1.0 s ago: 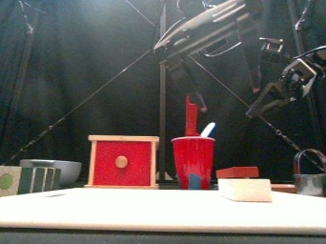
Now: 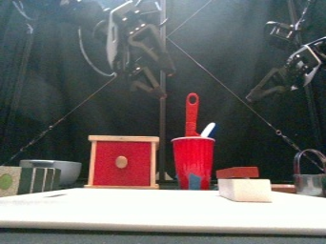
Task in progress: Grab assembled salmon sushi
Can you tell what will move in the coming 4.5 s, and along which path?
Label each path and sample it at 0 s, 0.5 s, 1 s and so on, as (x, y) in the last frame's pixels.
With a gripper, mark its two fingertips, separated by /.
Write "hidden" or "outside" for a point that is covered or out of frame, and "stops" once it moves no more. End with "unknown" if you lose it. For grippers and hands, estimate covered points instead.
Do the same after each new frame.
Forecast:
left gripper: (164, 97)/(172, 74) (135, 81)/(125, 58) (132, 77)/(122, 56) (131, 74)/(121, 55) (133, 71)/(124, 50) (133, 70)/(124, 49) (133, 70)/(124, 50) (133, 71)/(124, 51) (132, 74)/(123, 55) (131, 77)/(122, 58)
right gripper: (247, 98)/(250, 100) (244, 93)/(247, 95) (244, 95)/(247, 97) (239, 88)/(242, 90) (241, 61)/(238, 76) (254, 43)/(254, 75) (283, 72)/(297, 98) (264, 97)/(287, 116) (246, 132)/(277, 143) (229, 168)/(268, 171)

